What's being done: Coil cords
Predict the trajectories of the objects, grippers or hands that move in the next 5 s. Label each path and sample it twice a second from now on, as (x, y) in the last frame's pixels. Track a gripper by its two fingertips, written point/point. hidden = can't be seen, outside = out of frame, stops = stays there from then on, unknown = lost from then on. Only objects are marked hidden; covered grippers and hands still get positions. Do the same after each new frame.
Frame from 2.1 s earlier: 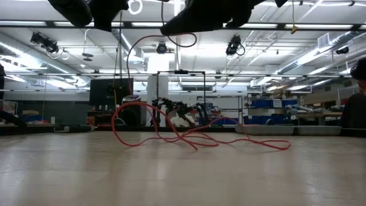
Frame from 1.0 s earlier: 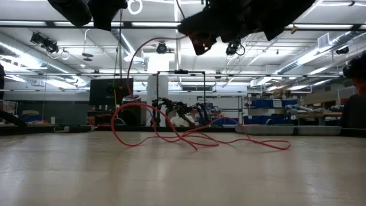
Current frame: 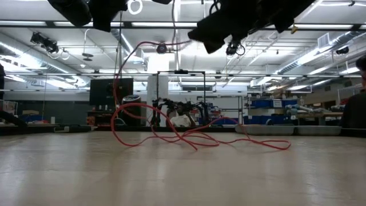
red cord: (177, 113) (176, 113) (176, 113) (177, 113) (178, 114) (178, 114) (181, 115) (185, 115) (189, 117) (193, 120) (198, 118)
black spool: hidden hidden hidden hidden hidden hidden hidden (183, 1) (190, 23) (194, 38) (195, 23)
robot's left gripper: outside outside outside outside outside outside outside outside (169, 17)/(169, 17) (179, 35)/(179, 35) (182, 22)/(182, 22)
robot's right gripper: (198, 26)/(190, 35) outside outside (184, 7)/(180, 12) (183, 22)/(183, 22) (170, 20)/(170, 21) outside outside (179, 5)/(179, 5) (204, 32)/(204, 32) (207, 53)/(208, 51)

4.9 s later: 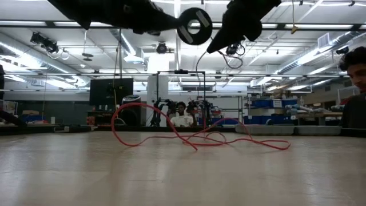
black spool: (194, 26) (198, 11) (190, 13) (183, 15) (182, 16) (182, 14) stops
robot's left gripper: (182, 24)/(182, 24) (184, 9)/(184, 9) outside (170, 19)/(170, 19) (170, 18)/(170, 18) (171, 13)/(171, 13) (171, 15)/(171, 15) (171, 13)/(171, 13) (171, 13)/(171, 13) (171, 13)/(171, 13) outside
robot's right gripper: (209, 51)/(209, 49) (205, 64)/(206, 63) (208, 78)/(208, 79) (212, 77)/(211, 79) (205, 38)/(204, 43) (199, 24)/(198, 30) (196, 24)/(196, 30) (196, 36)/(196, 37) (197, 30)/(196, 33) (196, 30)/(196, 31) (197, 45)/(197, 45)

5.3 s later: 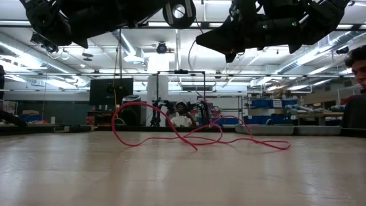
black spool: (179, 11) (180, 18) (179, 16) (179, 13) (191, 32) (196, 36) (189, 27) (183, 29) (185, 29) (189, 10) (189, 0)
robot's left gripper: outside (170, 6)/(170, 6) (169, 1)/(169, 1) (169, 0)/(169, 0) (176, 22)/(176, 20) (185, 18)/(185, 14) (185, 12)/(184, 8) (182, 21)/(181, 18) (177, 31)/(177, 31) outside outside
robot's right gripper: (197, 39)/(197, 41) (217, 6)/(216, 11) outside/(191, 2) (185, 7)/(185, 7) (196, 25)/(196, 25) (199, 32)/(199, 32) (188, 24)/(188, 24) (186, 20)/(186, 20) (187, 2)/(187, 5) (216, 16)/(217, 17) (212, 21)/(214, 23)

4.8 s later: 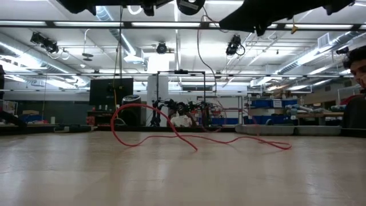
red cord: (201, 112) (199, 111) (199, 111) (200, 112) (200, 114) (200, 115) (201, 115) (201, 116) (207, 118) (213, 118) (214, 117)
robot's right gripper: (220, 23)/(221, 25) (200, 22)/(202, 24) (194, 18)/(197, 20) (192, 19)/(192, 19) (186, 22)/(186, 22) (188, 66)/(188, 66) (188, 93)/(188, 93) (176, 75)/(176, 75) (188, 86)/(186, 88) (235, 60)/(226, 69) (215, 3)/(207, 14)

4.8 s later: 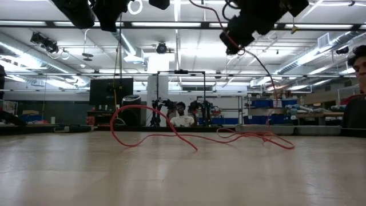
red cord: (215, 117) (213, 116) (213, 116) (211, 116) (209, 116) (216, 114) (204, 121) (205, 123) (207, 125) stops
black spool: hidden hidden hidden hidden hidden hidden (174, 7) (187, 24) (199, 37) (204, 35) (210, 33)
robot's left gripper: outside outside outside outside outside outside outside (181, 12)/(181, 12) (193, 26)/(193, 26) (201, 26)/(201, 26) (204, 22)/(204, 22)
robot's right gripper: (233, 33)/(225, 41) outside outside outside (155, 3)/(155, 3) (178, 11)/(172, 17) (196, 14)/(194, 17) outside (206, 12)/(205, 16) (206, 20)/(205, 25) (207, 27)/(206, 27)

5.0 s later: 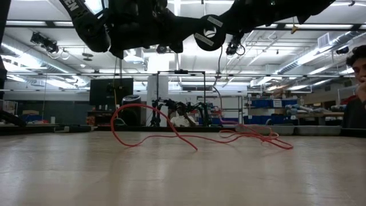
black spool: (210, 33) (214, 12) (202, 0) (192, 0) (193, 0) (194, 0) (195, 0) (196, 0) (198, 15) (201, 30) (203, 45)
robot's left gripper: (204, 22)/(204, 22) (199, 25)/(198, 21) (199, 33)/(199, 27) (200, 28)/(200, 20) (199, 31)/(200, 26) (200, 23)/(201, 16) (200, 26)/(201, 21) (199, 34)/(199, 34) (199, 39)/(199, 39) (198, 39)/(198, 39) (201, 31)/(201, 31)
robot's right gripper: (207, 27)/(206, 27) outside outside outside outside outside outside outside (205, 5)/(205, 5) (210, 25)/(210, 25) (199, 34)/(199, 34)

